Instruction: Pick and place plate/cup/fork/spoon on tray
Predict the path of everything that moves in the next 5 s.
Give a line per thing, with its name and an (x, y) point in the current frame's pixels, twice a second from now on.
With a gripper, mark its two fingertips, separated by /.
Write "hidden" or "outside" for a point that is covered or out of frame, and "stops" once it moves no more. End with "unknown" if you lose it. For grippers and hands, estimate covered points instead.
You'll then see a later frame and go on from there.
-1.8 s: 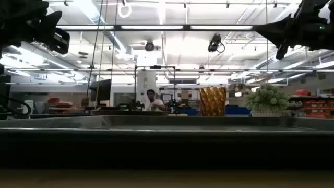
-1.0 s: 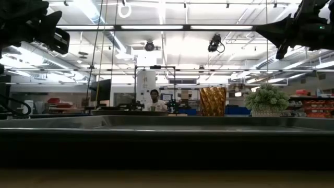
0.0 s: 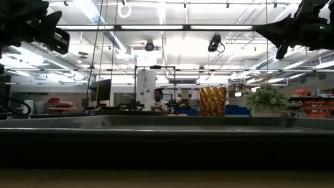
robot's left gripper: (60, 14)/(48, 5) (60, 14)/(48, 5) (60, 14)/(48, 5) outside outside (86, 27)/(81, 20) (97, 35)/(95, 30) (103, 54)/(102, 48) (119, 50)/(121, 46) (143, 49)/(146, 47) (173, 63)/(177, 61)
robot's right gripper: (259, 32)/(259, 32) (259, 32)/(259, 32) (259, 32)/(259, 32) (259, 32)/(259, 32) (259, 32)/(259, 32) (260, 29)/(260, 29) (264, 21)/(264, 21) (262, 24)/(262, 24) (258, 37)/(258, 37) (260, 30)/(260, 30) (260, 27)/(260, 27)

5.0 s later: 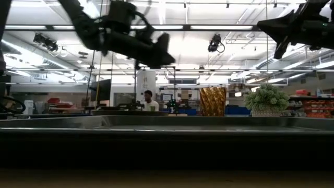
amber textured cup: (213, 103) (213, 103) (213, 103) (213, 103) (211, 103) (210, 102) (221, 90) (236, 74) (266, 73) (265, 90) (265, 95)
robot's left gripper: (173, 63)/(177, 61) (196, 80)/(203, 76) (200, 86)/(210, 82) (198, 95)/(207, 92) (200, 95)/(205, 94) (201, 94)/(202, 94) (207, 87)/(208, 86) (227, 63)/(227, 62) (256, 52)/(257, 52) (252, 75)/(252, 74) (252, 76)/(253, 75)
robot's right gripper: (260, 27)/(260, 27) (259, 32)/(259, 32) (256, 36)/(256, 36) (257, 36)/(257, 36) (257, 34)/(257, 34) (257, 33)/(257, 33) (257, 31)/(257, 31) (260, 22)/(260, 22) (258, 27)/(258, 27) stops

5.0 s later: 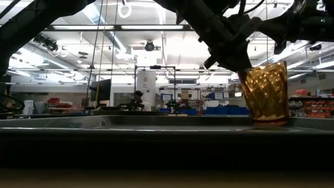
amber textured cup: (265, 95) (269, 98) (267, 98) (270, 98) (272, 99) stops
robot's left gripper: (252, 76)/(253, 75) (252, 74)/(257, 72) (246, 67)/(250, 66) (234, 95)/(236, 95) (259, 103)/(261, 103) (248, 100)/(250, 100) (208, 101)/(208, 102) (186, 109)/(186, 109) (173, 91)/(173, 91) (155, 85)/(155, 85) (126, 92)/(126, 92)

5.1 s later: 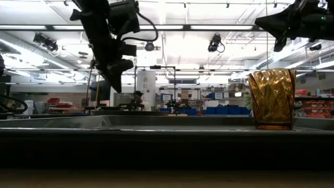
robot's left gripper: (120, 92)/(120, 92) (110, 88)/(110, 89) (106, 95)/(106, 95) (106, 93)/(106, 93) (108, 92)/(109, 92) (106, 92)/(109, 91) (106, 92)/(110, 92) (107, 93)/(111, 93) (107, 94)/(111, 93) (99, 90)/(106, 90) (92, 102)/(100, 101)

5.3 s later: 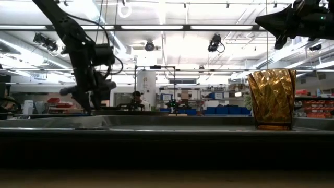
dark round plate: (129, 114) (127, 114) (129, 114) (136, 111) (140, 106) (142, 101) (153, 85) (173, 80) (198, 99) (214, 112) (222, 112)
robot's left gripper: (91, 113)/(99, 113) (93, 118)/(98, 117) (102, 115)/(103, 115) (110, 109)/(110, 108) (113, 104)/(114, 104) (116, 96)/(117, 96) (129, 88)/(130, 88) (141, 81)/(141, 80) (160, 95)/(160, 95) (168, 105)/(169, 104) (172, 103)/(173, 102)

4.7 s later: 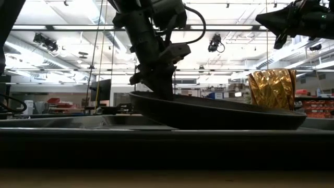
dark round plate: (218, 112) (225, 112) (241, 113) (254, 114) (265, 115) (267, 116) (267, 116) (267, 116) (271, 116) (276, 116) (276, 116)
robot's left gripper: (170, 104)/(171, 103) (173, 102)/(174, 102) (183, 97)/(184, 97) (197, 108)/(198, 108) (198, 108)/(202, 106) (174, 93)/(177, 91) (163, 112)/(162, 111) (168, 110)/(167, 109) (160, 126)/(159, 126) (126, 89)/(128, 88) (71, 80)/(79, 79)
robot's right gripper: (260, 20)/(260, 20) (260, 20)/(260, 20) (260, 19)/(260, 19) (260, 19)/(260, 19) (260, 19)/(260, 19) (260, 19)/(260, 19) (260, 22)/(260, 22) (260, 22)/(260, 22) (260, 19)/(260, 19) (259, 20)/(259, 20) (263, 14)/(263, 14)

